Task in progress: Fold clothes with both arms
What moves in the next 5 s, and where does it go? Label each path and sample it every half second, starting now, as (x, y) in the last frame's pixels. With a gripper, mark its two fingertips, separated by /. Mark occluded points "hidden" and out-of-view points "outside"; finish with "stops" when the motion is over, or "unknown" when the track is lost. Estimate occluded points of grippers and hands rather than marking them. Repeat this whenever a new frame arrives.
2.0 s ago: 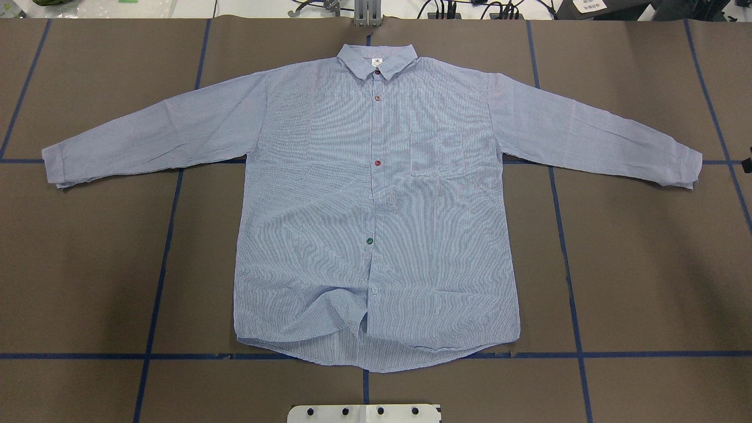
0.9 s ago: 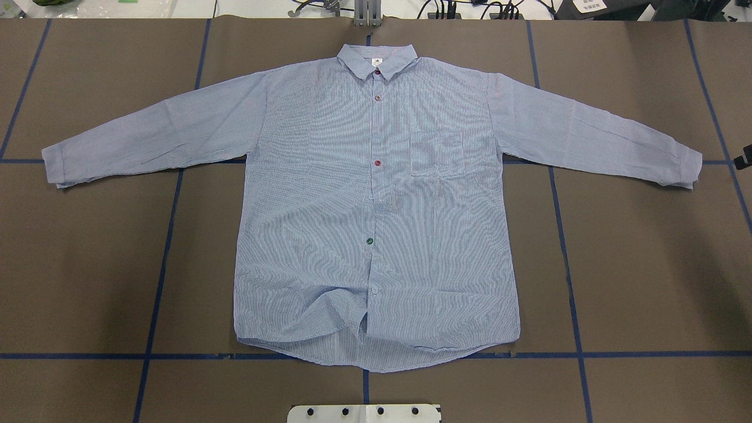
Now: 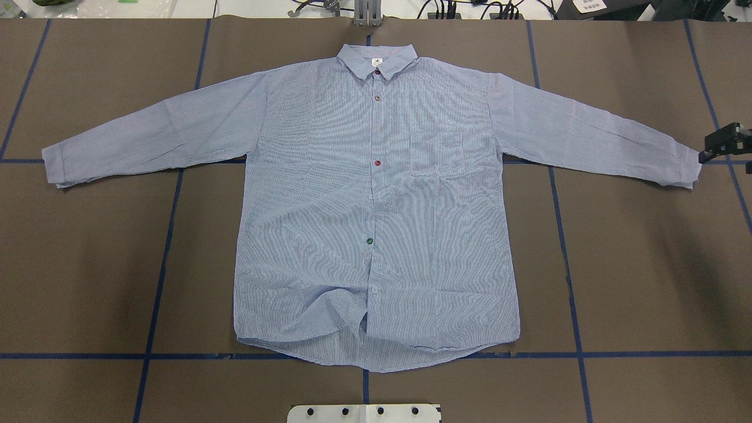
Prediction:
light blue striped shirt: (375, 197) (375, 197) (375, 197) (375, 197) (375, 197) (375, 197) (373, 197) (368, 198) (359, 200) (352, 203) (350, 203)
robot's right gripper: (694, 157)/(737, 168) (675, 155)/(711, 168) (673, 161)/(706, 174) (671, 171)/(699, 183) (680, 180)/(696, 186) (684, 180)/(695, 184) (683, 171)/(683, 171) (591, 122)/(592, 122) (445, 113)/(445, 113) (340, 110)/(340, 110) (311, 114)/(312, 115)

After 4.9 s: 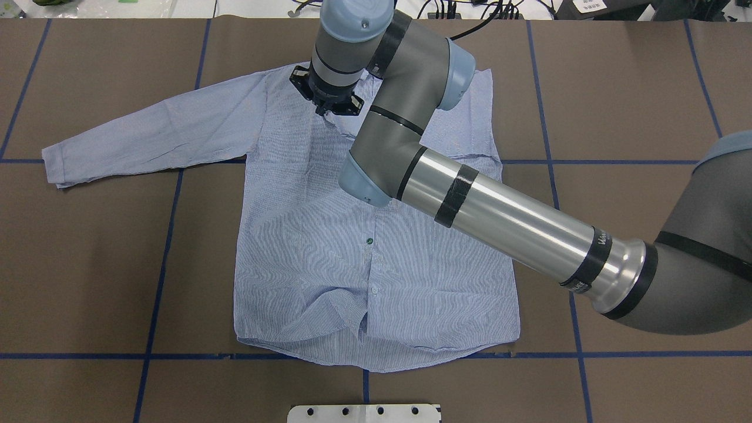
light blue striped shirt: (350, 203) (350, 203) (350, 203) (350, 203) (350, 203) (350, 203) (351, 203) (357, 204) (366, 206) (374, 210) (376, 210)
robot's left gripper: outside outside outside outside/(34, 146) (32, 170)/(63, 167) (40, 174)/(64, 172) (55, 171)/(60, 170) (97, 124)/(97, 124) (232, 103)/(232, 103) (382, 95)/(382, 95) (435, 123)/(436, 122)
robot's right gripper: (315, 113)/(315, 113) (299, 115)/(311, 122) (308, 100)/(346, 125) (392, 92)/(427, 119) (448, 86)/(484, 114) (457, 86)/(492, 114) (462, 85)/(497, 113) (483, 83)/(517, 111) (536, 71)/(572, 97) (573, 67)/(611, 91) (580, 70)/(618, 94)

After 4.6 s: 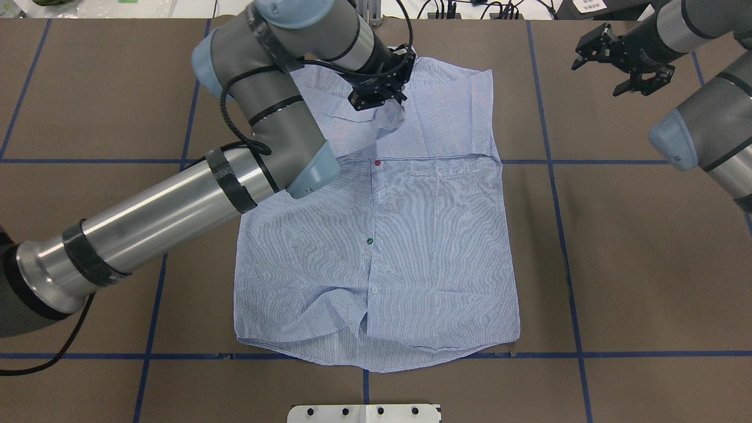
robot's left gripper: (400, 100)/(400, 100) (438, 125)/(439, 125) (413, 133)/(449, 104) (294, 150)/(334, 127) (238, 159)/(278, 142) (232, 163)/(272, 146) (227, 167)/(267, 150) (226, 167)/(265, 151) (227, 178)/(266, 162) (216, 244)/(258, 230) (208, 300)/(249, 288)
robot's right gripper: (574, 67)/(612, 91) (581, 72)/(619, 95) (554, 100)/(592, 123) (496, 211)/(535, 235) (497, 315)/(536, 341) (507, 328)/(543, 352) (507, 331)/(537, 351) (510, 334)/(530, 347) (516, 338)/(516, 338) (521, 328)/(521, 328) (522, 327)/(522, 327)

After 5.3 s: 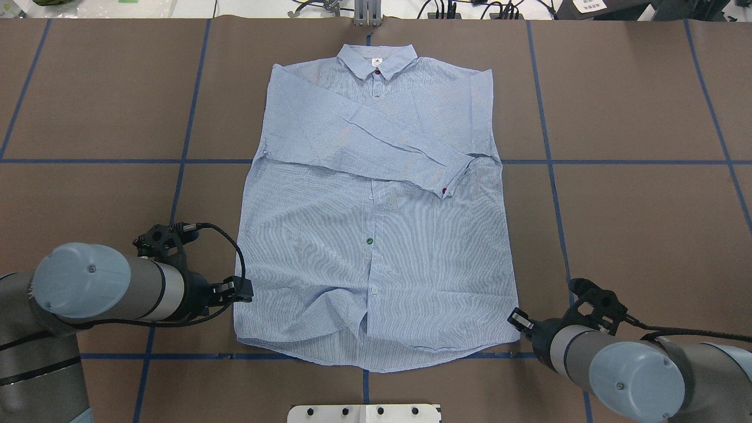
robot's left gripper: (209, 308)/(249, 296) (210, 310)/(249, 297) (211, 310)/(250, 297) (211, 310)/(250, 297) (211, 310)/(250, 297) (215, 319)/(253, 304) (224, 325)/(259, 308) (235, 324)/(263, 310) (235, 323)/(250, 315) (234, 326)/(247, 320) (239, 327)/(239, 326)
robot's right gripper: (521, 327)/(521, 327) (510, 322)/(531, 337) (507, 330)/(532, 347) (508, 334)/(528, 348) (517, 343)/(517, 343) stops

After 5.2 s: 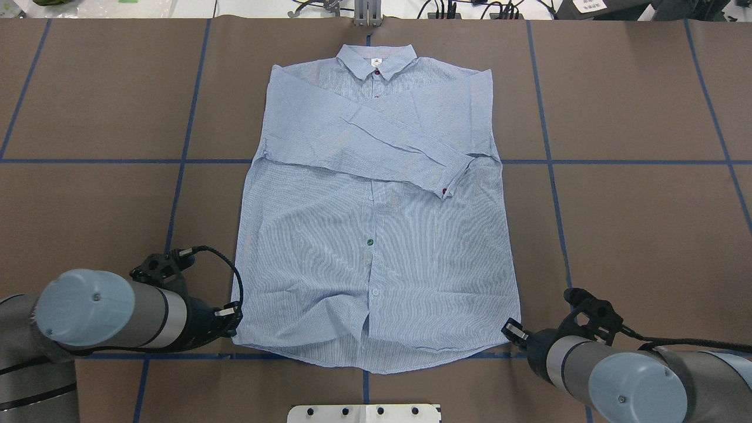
light blue striped shirt: (376, 213) (373, 218) (370, 223) (368, 227) (368, 227) (368, 227) (368, 227) (368, 227) (368, 227) (370, 229) (370, 209)
robot's left gripper: (232, 330)/(232, 330) (219, 347)/(219, 347) (214, 329)/(214, 329) (218, 328)/(218, 328) (219, 327)/(220, 327) (219, 327)/(220, 327) (219, 327)/(220, 326) (218, 326)/(218, 326) (216, 326)/(216, 326) (216, 327)/(217, 326) (214, 273)/(214, 273)
robot's right gripper: (516, 338)/(516, 338) (539, 337)/(539, 337) (538, 335)/(538, 335) (519, 343)/(523, 345) (504, 341)/(529, 359) (504, 344)/(526, 360) (501, 345)/(521, 359) (504, 345)/(520, 356) (511, 349)/(512, 349) (523, 347)/(523, 347) (540, 294)/(540, 295)

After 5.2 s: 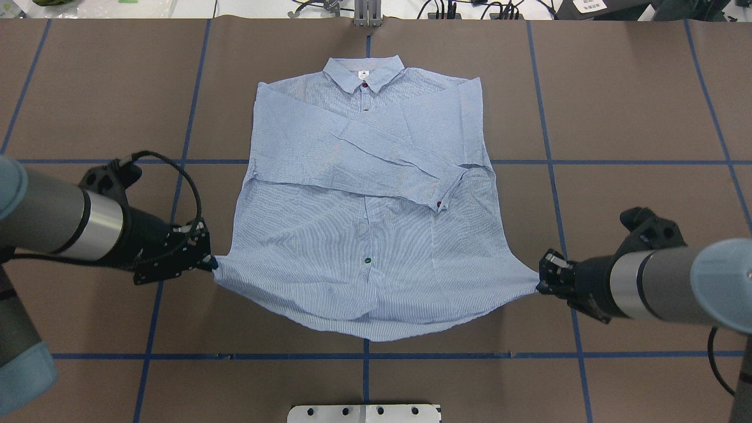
light blue striped shirt: (370, 201) (368, 159) (364, 145) (361, 136) (361, 129) stops
robot's left gripper: (218, 241)/(218, 241) (224, 149)/(224, 149) (216, 101)/(217, 100) (228, 77)/(228, 76) (236, 60)/(236, 60) (241, 64)/(241, 64) (235, 67)/(245, 59) (224, 60)/(240, 48) (218, 61)/(233, 48) stops
robot's right gripper: (540, 265)/(541, 266) (514, 173)/(515, 174) (507, 112)/(507, 112) (483, 87)/(483, 87) (483, 78)/(484, 79) (492, 80)/(493, 81) (489, 80)/(495, 84) (482, 80)/(499, 92) (488, 154)/(513, 171) (489, 175)/(515, 193) (479, 174)/(505, 191)

